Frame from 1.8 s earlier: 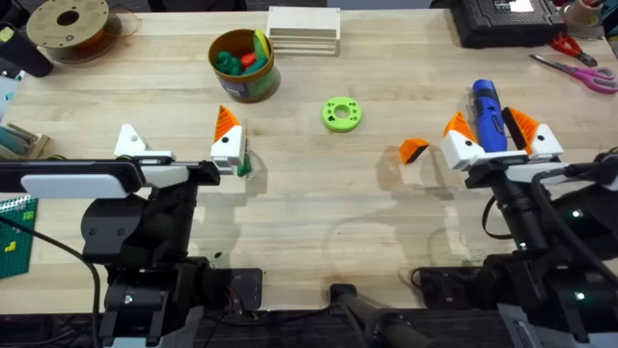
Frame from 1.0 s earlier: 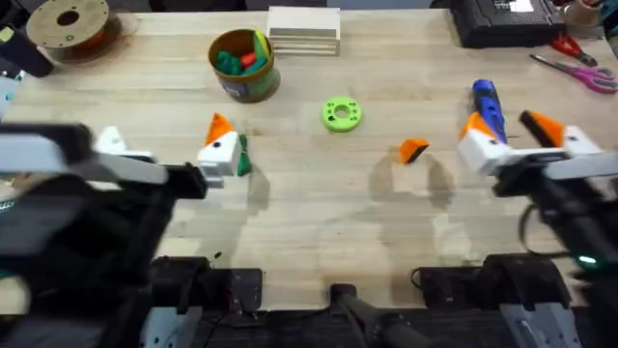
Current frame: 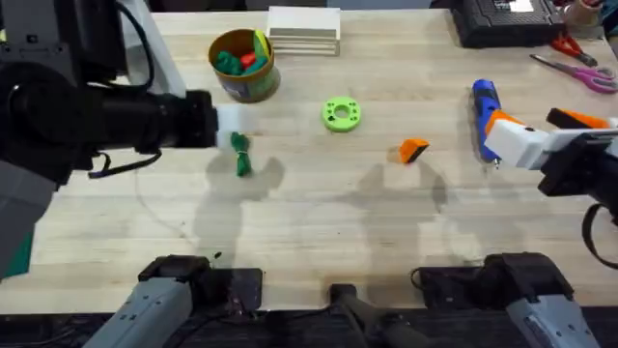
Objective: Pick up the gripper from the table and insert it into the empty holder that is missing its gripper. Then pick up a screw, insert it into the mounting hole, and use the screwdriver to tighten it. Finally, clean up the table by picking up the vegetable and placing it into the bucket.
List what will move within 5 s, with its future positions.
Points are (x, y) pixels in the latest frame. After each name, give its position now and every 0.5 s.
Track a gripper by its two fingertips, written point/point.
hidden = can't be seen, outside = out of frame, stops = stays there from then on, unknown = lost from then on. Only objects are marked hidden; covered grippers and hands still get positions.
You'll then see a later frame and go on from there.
left gripper: (232, 106)/(243, 121) (275, 82)/(309, 102) (259, 14)/(353, 72) (250, 75)/(345, 143) (255, 103)/(340, 164) (260, 130)/(336, 186) stops
right gripper: (493, 111)/(549, 112) (493, 111)/(549, 112) (493, 111)/(549, 112) (493, 111)/(549, 112) (493, 111)/(549, 112) (493, 111)/(549, 112) (493, 112)/(548, 114) (476, 118)/(527, 121) (427, 135)/(465, 139) (404, 144)/(433, 148) (407, 150)/(423, 154)

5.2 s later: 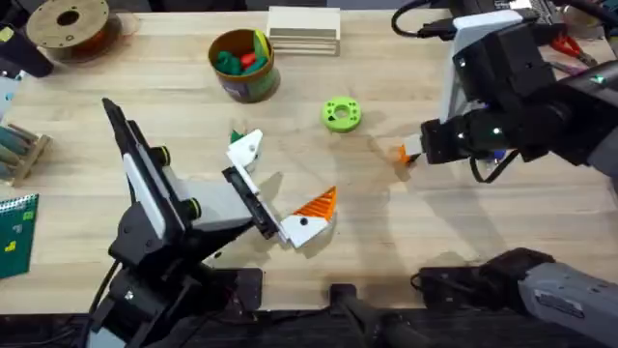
orange gripper finger piece: (412, 153) (417, 141) (336, 111) (306, 137) (287, 143) (275, 145) (262, 147) (258, 145) (259, 146) (268, 148) (269, 149)
left gripper: (260, 130)/(336, 186) (260, 130)/(336, 186) (260, 130)/(336, 186) (261, 132)/(337, 186) (261, 132)/(336, 185) (259, 132)/(335, 183) (259, 131)/(331, 176) (273, 129)/(327, 170) (284, 130)/(328, 173) (294, 136)/(333, 181) (296, 137)/(335, 183)
right gripper: (410, 149)/(418, 153) (416, 138)/(423, 143) (339, 107)/(344, 115) (318, 128)/(322, 137) (302, 133)/(307, 143) (289, 134)/(294, 144) (271, 136)/(276, 146) (265, 133)/(269, 144) (265, 130)/(272, 143) (269, 115)/(283, 137) (302, 64)/(316, 89)

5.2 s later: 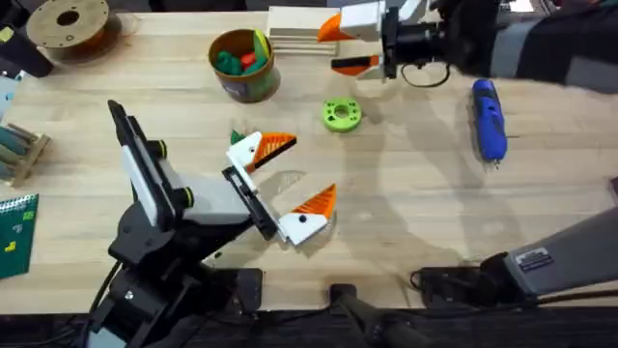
right gripper: (318, 40)/(331, 66) (319, 104)/(336, 118) (319, 118)/(334, 124) (324, 121)/(334, 124) (327, 117)/(332, 120) (327, 114)/(332, 116) (327, 110)/(331, 113) (322, 100)/(326, 103) (296, 105)/(300, 108) (260, 125)/(264, 128) (249, 139)/(253, 142)

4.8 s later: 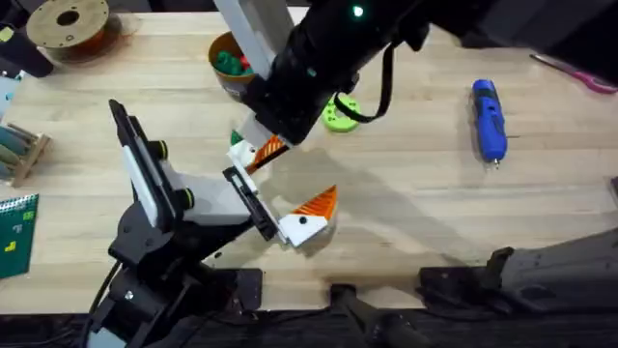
orange gripper finger piece: (269, 149) (269, 149) (269, 149) (269, 149) (269, 149) (269, 149) (269, 149) (269, 149) (270, 150) (283, 165) (290, 171)
small black screw: hidden hidden hidden hidden hidden hidden hidden hidden (251, 143) (262, 161) (269, 173)
left gripper: (297, 138)/(336, 185) (297, 138)/(336, 185) (297, 138)/(336, 185) (297, 138)/(336, 185) (297, 138)/(336, 185) (297, 138)/(336, 185) (297, 138)/(336, 185) (297, 138)/(336, 185) (298, 139)/(335, 185) (311, 155)/(323, 169) (315, 160)/(317, 162)
right gripper: (249, 139)/(253, 142) (248, 139)/(252, 142) (248, 142)/(252, 145) (248, 144)/(252, 147) (249, 145)/(253, 148) (245, 152)/(257, 145) (249, 158)/(277, 131) (277, 150)/(309, 113) (312, 166)/(348, 123) (357, 199)/(389, 156) (355, 199)/(388, 158)

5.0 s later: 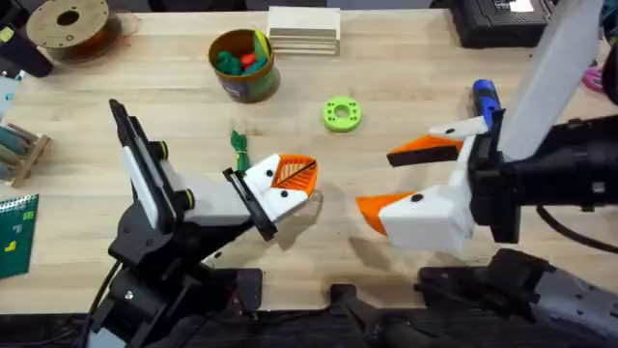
blue electric screwdriver: (490, 122) (490, 122) (490, 122) (490, 122) (490, 121) (493, 121) (519, 111) (557, 57) (424, 62) (313, 80) (253, 77)
right gripper: (355, 199)/(388, 158) (396, 162)/(432, 136) (437, 125)/(476, 114) (469, 99)/(510, 100) (468, 111)/(506, 112) (479, 108)/(503, 111) (511, 90)/(537, 97) (573, 18)/(591, 29) (431, 12)/(451, 5) (289, 62)/(313, 25) (229, 79)/(249, 27)

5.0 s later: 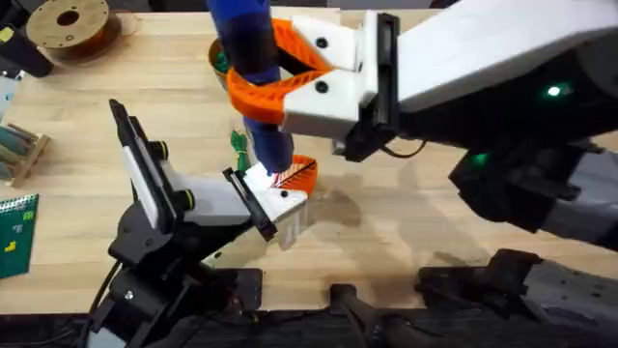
blue electric screwdriver: (253, 77) (245, 82) (238, 87) (235, 89) (236, 88) (238, 88) (242, 90) (250, 70) (247, 63) (325, 59) (372, 70)
right gripper: (229, 79)/(249, 27) (220, 83)/(241, 31) (212, 86)/(234, 35) (210, 87)/(230, 37) (210, 85)/(232, 37) (212, 87)/(235, 38) (220, 93)/(242, 41) (226, 65)/(250, 12) (215, 46)/(241, 1) (302, 48)/(318, 20) (364, 72)/(375, 55)

